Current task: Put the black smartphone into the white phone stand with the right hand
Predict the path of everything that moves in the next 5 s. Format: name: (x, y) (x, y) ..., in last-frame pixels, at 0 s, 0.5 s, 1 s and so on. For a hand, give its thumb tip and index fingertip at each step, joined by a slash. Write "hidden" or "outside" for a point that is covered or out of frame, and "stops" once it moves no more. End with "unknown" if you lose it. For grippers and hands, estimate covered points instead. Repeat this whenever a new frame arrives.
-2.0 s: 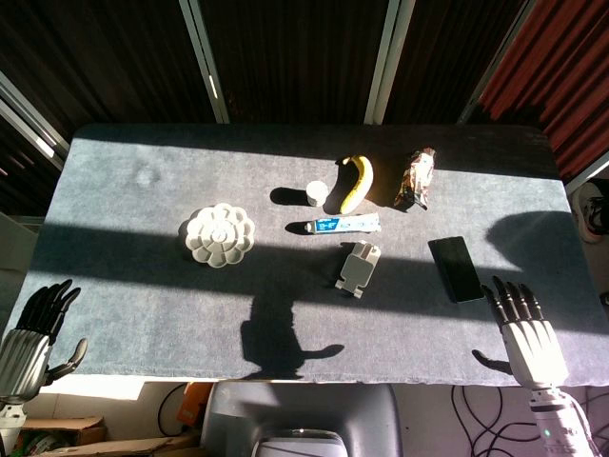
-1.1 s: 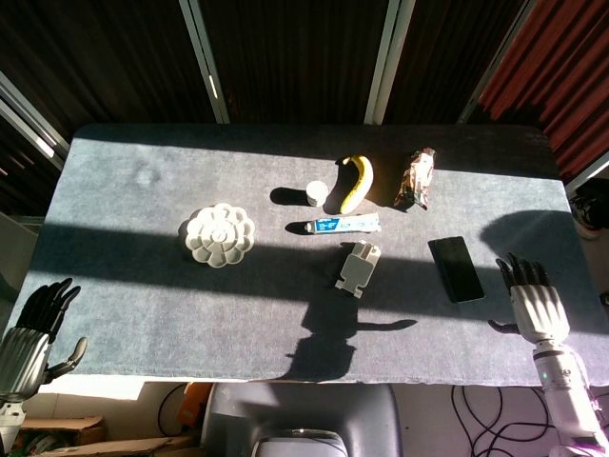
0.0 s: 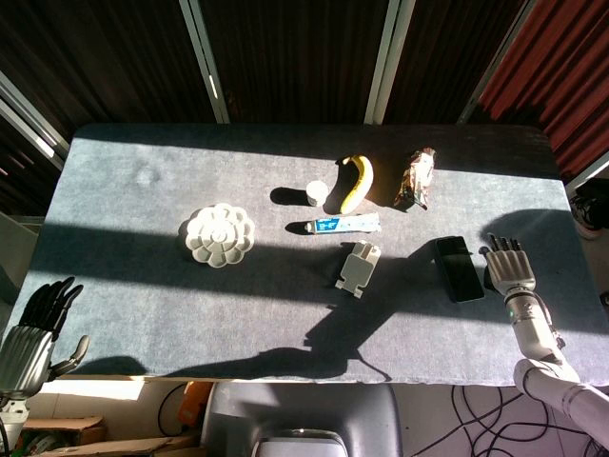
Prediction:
black smartphone: (460, 269) (459, 269) (444, 272) (433, 279) (422, 289) (422, 289) (422, 290) (422, 290) (422, 291) (420, 292) (417, 297)
left robot hand: (86, 336)/(82, 286) (83, 334)/(77, 284) (79, 334)/(72, 284) (75, 334)/(67, 284) (71, 335)/(63, 284) (73, 336)/(66, 284) stops
right robot hand: (486, 268)/(482, 249) (477, 268)/(471, 250) (458, 268)/(448, 249) (440, 279)/(428, 257) (425, 302)/(410, 271) (433, 309)/(420, 260) (435, 307)/(424, 263) (438, 308)/(432, 267) (437, 308)/(431, 269) (435, 309)/(429, 271) (432, 314)/(428, 276)

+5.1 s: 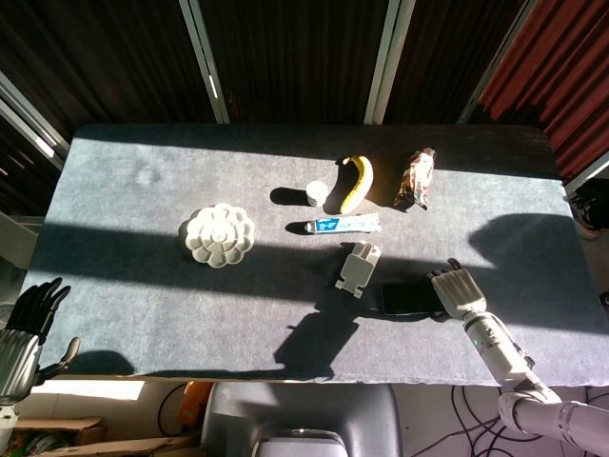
black smartphone: (417, 298) (416, 292) (420, 278) (417, 266) (390, 254) (383, 249) (371, 259) (364, 263) stops
right robot hand: (431, 315)/(427, 277) (430, 309)/(425, 272) (435, 293)/(425, 259) (432, 278)/(415, 250) (407, 264)/(376, 243) (400, 258)/(364, 240) (388, 268)/(349, 249) (382, 271)/(343, 252) (383, 271)/(344, 251) (387, 270)/(342, 249) (387, 269)/(336, 245)

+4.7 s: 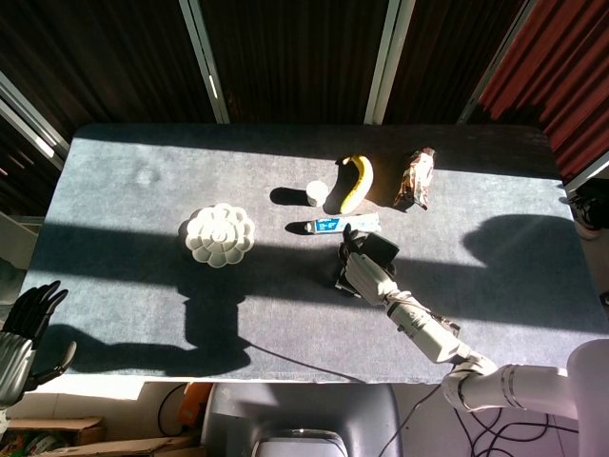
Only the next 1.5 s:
right robot hand: (387, 269)/(341, 248) (387, 269)/(332, 243) (385, 280)/(363, 238) (471, 341)/(482, 277)

